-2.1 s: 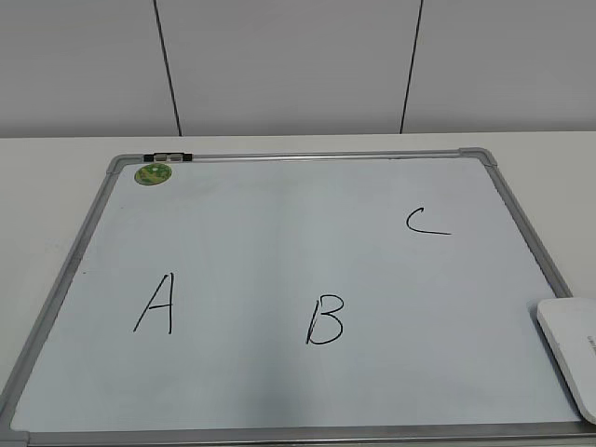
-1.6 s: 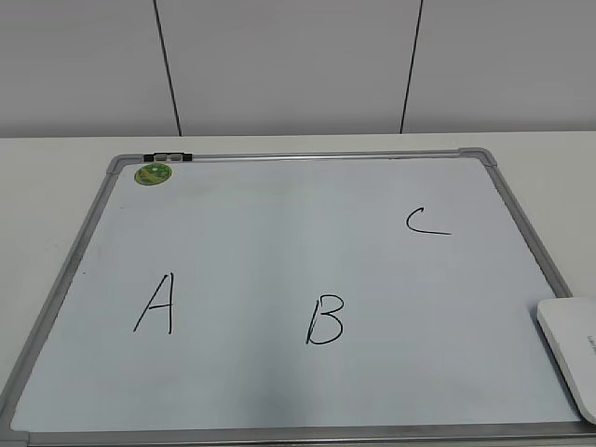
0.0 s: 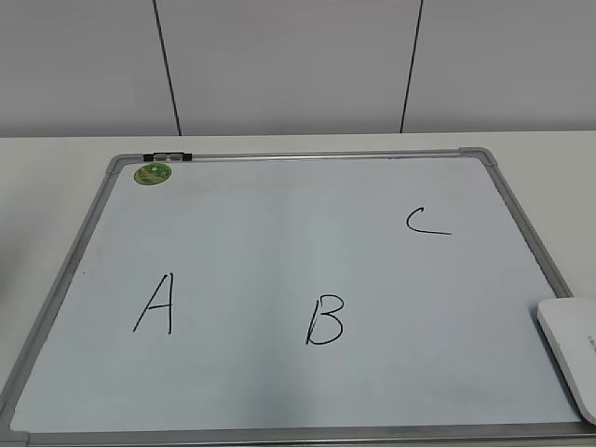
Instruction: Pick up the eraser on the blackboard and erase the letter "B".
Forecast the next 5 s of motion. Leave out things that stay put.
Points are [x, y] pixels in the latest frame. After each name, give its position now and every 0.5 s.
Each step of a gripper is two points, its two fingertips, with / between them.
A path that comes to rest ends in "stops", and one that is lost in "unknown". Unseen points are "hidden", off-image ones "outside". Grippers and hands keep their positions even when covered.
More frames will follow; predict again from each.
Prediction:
robot's left gripper: outside outside outside/[9, 211] [12, 224]/[36, 222] [61, 234]/[83, 233] [64, 233]/[86, 232] [68, 243]/[86, 243] [80, 244]/[82, 243] stops

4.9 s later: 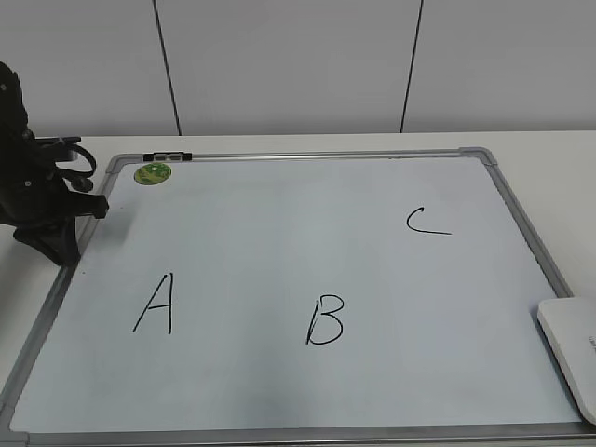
white whiteboard eraser: [589, 359] [589, 359] [589, 359] [589, 359] [589, 359] [589, 359] [589, 359] [589, 359] [589, 359] [590, 359] [573, 338]
robot's right gripper: outside outside [594, 343]/outside [575, 351]/outside [561, 341]/outside [564, 334]/outside [563, 347]/outside [557, 357]/outside [550, 358]/outside [557, 358]/outside [564, 356]/outside

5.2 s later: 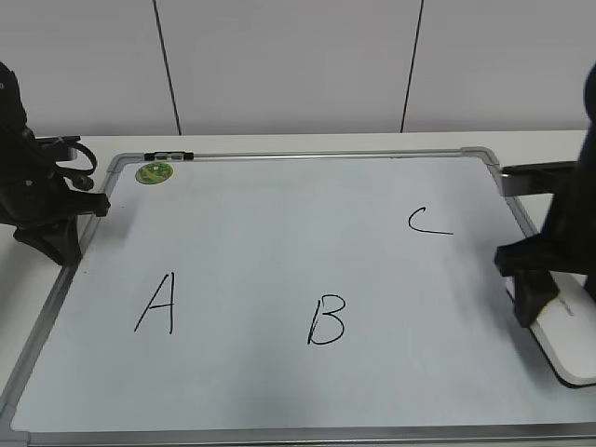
white whiteboard eraser: [562, 325] [424, 295] [378, 293] [365, 304] [345, 318] [329, 331] [328, 331] [332, 328] [338, 323] [360, 307] [413, 263]
robot's right gripper: [530, 324]/[581, 316] [394, 298]/[436, 279] [338, 300]/[376, 279] [334, 308]/[372, 288] [307, 326]/[346, 304] [291, 339]/[331, 314] [298, 334]/[337, 309] [299, 333]/[338, 308] [304, 328]/[344, 305] [328, 309]/[368, 291] [364, 281]/[404, 264]

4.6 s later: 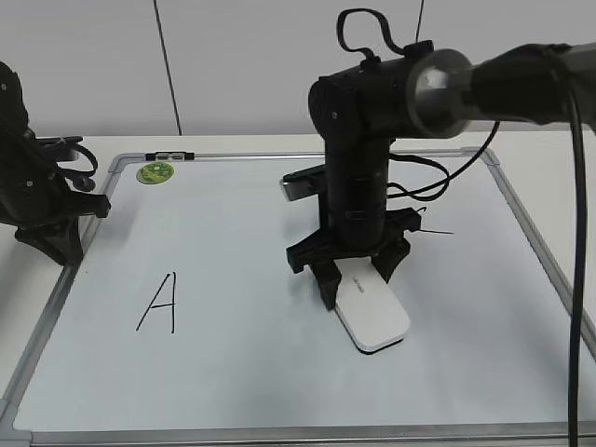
white whiteboard eraser: [365, 303] [425, 253] [485, 219] [519, 220] [527, 235] [525, 250] stops
robot's left gripper: [81, 244]/[87, 243] [81, 244]/[87, 244] [81, 244]/[87, 244] [81, 244]/[87, 244] [80, 244]/[87, 244] [80, 244]/[87, 244] [81, 244]/[87, 244] [82, 244]/[88, 244] [82, 244]/[89, 244] [60, 181]/[96, 180] [24, 176]/[75, 173]
robot's right gripper: [335, 304]/[375, 287] [375, 260]/[416, 245] [453, 214]/[499, 207] [506, 209]/[550, 207] [495, 231]/[537, 229] [495, 248]/[536, 246] [495, 248]/[536, 246] [495, 248]/[536, 246] [490, 246]/[541, 245] [489, 208]/[540, 207] [508, 172]/[559, 173]

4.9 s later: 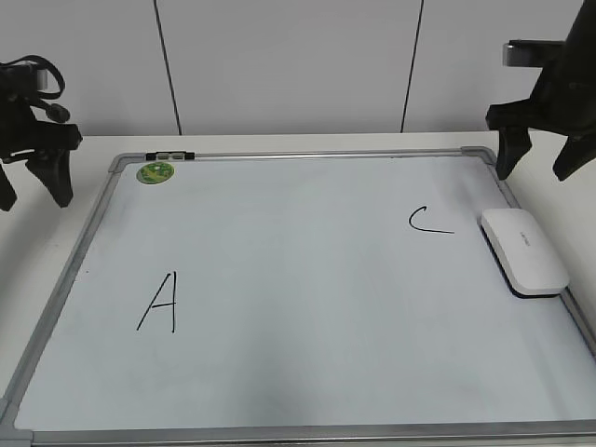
robot's left gripper: [32, 185]/[81, 182] outside/[20, 132] outside outside stops
robot's right gripper: [502, 175]/[552, 176] [537, 196]/[594, 195] [567, 223]/outside outside outside stops

